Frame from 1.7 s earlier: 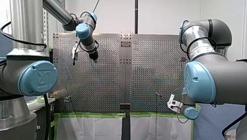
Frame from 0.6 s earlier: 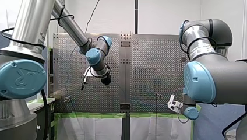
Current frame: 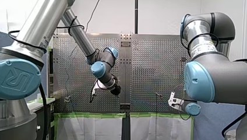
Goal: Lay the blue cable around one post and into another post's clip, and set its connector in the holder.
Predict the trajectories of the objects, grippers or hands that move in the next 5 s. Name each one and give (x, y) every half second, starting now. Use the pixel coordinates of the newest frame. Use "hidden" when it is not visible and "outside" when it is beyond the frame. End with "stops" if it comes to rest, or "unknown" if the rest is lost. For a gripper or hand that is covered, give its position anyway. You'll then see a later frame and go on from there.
robot's left gripper: (119, 93) (117, 93) (120, 91) (125, 90) (129, 91) (132, 96) (131, 104) (132, 100) (134, 100) (133, 99) (132, 102)
robot's right gripper: (178, 104) (178, 99) (177, 99) stops

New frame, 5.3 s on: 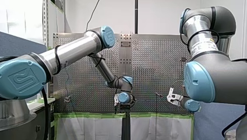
robot's left gripper: (133, 100) (133, 99) (133, 99) (136, 99) (147, 100) (147, 98) (145, 96) (145, 95) (143, 99) stops
robot's right gripper: (176, 99) (176, 99) (176, 99) (180, 99) (182, 97) (183, 96) (187, 96) stops

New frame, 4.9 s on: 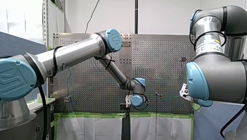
robot's left gripper: (144, 99) (143, 98) (144, 98) (144, 97) (145, 100) (144, 99) (143, 99) (147, 98) (149, 93) (150, 98) (153, 97)

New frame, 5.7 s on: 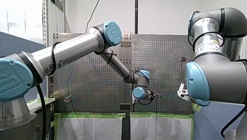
robot's left gripper: (153, 96) (151, 96) (147, 89) (140, 81) (134, 74) (132, 68) (127, 64) (124, 58) (122, 65) (117, 74) (113, 82)
robot's right gripper: (184, 95) (184, 95) (184, 95) (183, 95) (182, 95) (181, 95) (180, 95) (180, 95) (180, 95) (180, 94) (182, 88)

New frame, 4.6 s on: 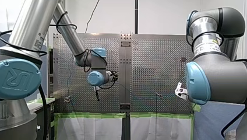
blue cable with connector: (104, 77) (106, 76) (107, 74) (109, 73) (111, 71) stops
robot's left gripper: (116, 76) (111, 83) (106, 91) (99, 98) (98, 99) (97, 99) (97, 100) (96, 100) stops
robot's right gripper: (181, 94) (181, 86) (178, 79) (175, 68) (179, 59) (183, 56) (183, 58) (183, 61) stops

